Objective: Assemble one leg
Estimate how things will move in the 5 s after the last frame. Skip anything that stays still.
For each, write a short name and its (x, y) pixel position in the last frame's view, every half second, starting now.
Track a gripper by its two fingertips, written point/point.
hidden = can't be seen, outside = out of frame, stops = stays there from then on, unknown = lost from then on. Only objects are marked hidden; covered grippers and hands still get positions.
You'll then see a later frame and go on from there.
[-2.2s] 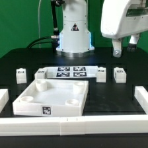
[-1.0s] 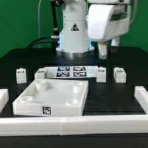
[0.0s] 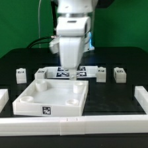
white square tabletop: (54, 97) (54, 97) (55, 97) (58, 97) (67, 98) (75, 99) (83, 99) (99, 100) (107, 100) (110, 101) (110, 101)
gripper: (74, 79)/(77, 71) (58, 91)/(62, 82) (59, 90)/(62, 83) (60, 87)/(60, 86) (60, 87)/(60, 86) (71, 89)/(71, 88) (77, 89)/(77, 88) (92, 90)/(92, 89) (104, 90)/(103, 89) (104, 93)/(102, 87) (105, 95)/(101, 86)

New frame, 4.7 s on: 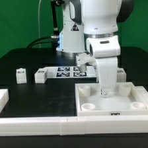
gripper: (105, 94)/(101, 86) (105, 95)/(101, 85) (102, 76)/(100, 69) (99, 76)/(103, 69) (95, 75)/(111, 69) (104, 73)/(125, 70) (108, 72)/(129, 70) (107, 70)/(128, 68) (110, 68)/(129, 66) (112, 71)/(131, 69) (110, 73)/(129, 71)

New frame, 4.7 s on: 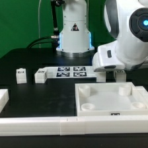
white table leg with tags: (120, 75) (119, 75) (119, 75) (120, 67) (120, 58) (121, 56) (122, 54) (123, 55) (135, 61) (145, 66) (147, 70)
gripper: (112, 72)/(131, 70) (110, 74)/(125, 71) (113, 73)/(122, 72) (112, 61)/(121, 60) (114, 53)/(123, 51) (114, 57)/(124, 56) (115, 55)/(124, 54) (116, 56)/(126, 55) (123, 62)/(133, 60) (137, 67)/(147, 65) (135, 72)/(146, 69)

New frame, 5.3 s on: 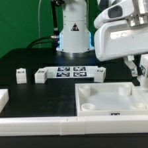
white table leg with tags: (147, 72) (147, 81) (143, 87) (141, 87) (140, 89) (139, 91) (139, 91) stops
gripper: (140, 76)/outside (139, 86)/outside (133, 90)/(145, 88) (133, 89)/(145, 86) (131, 90)/(142, 88) (129, 94)/(141, 91) (123, 95)/(146, 91) (122, 95)/(147, 90) (124, 84)/outside (129, 87)/outside (128, 88)/outside

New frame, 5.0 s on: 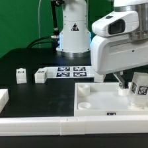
white square tabletop: (108, 100) (108, 100) (109, 100) (109, 101) (110, 101) (111, 102) stops
gripper: (128, 88)/outside (125, 89)/outside (128, 89)/outside (133, 87)/(146, 85) (132, 87)/(147, 86) (134, 86)/(146, 88) (134, 85)/(146, 89) (129, 84)/outside (125, 88)/outside (128, 89)/outside (132, 88)/(145, 85)

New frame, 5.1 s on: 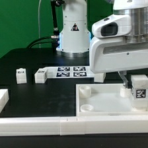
gripper: (132, 88)/(145, 86) (136, 86)/outside (141, 85)/outside (134, 85)/outside (131, 89)/outside (130, 92)/outside (136, 91)/(147, 88) (135, 91)/outside (134, 90)/(147, 91) (135, 89)/(146, 92) (128, 89)/outside

